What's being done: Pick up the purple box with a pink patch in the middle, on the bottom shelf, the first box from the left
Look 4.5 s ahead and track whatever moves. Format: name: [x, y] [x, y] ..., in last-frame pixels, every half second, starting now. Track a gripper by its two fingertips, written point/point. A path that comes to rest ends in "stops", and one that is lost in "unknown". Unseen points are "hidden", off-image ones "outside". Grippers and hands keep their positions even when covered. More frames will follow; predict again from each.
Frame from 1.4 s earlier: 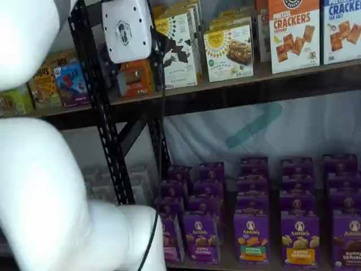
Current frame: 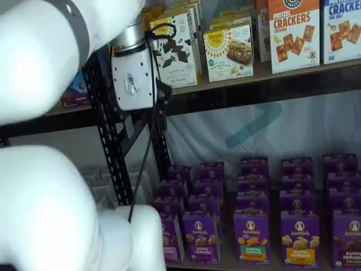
gripper: [131, 134]/[162, 132] [137, 161]/[165, 161] [146, 186]/[173, 186] [154, 205]/[180, 204] [157, 217]/[182, 217] [158, 230]/[182, 229] [154, 234]/[177, 234] [154, 229]/[176, 230] [154, 229]/[175, 231] [151, 227]/[171, 228]

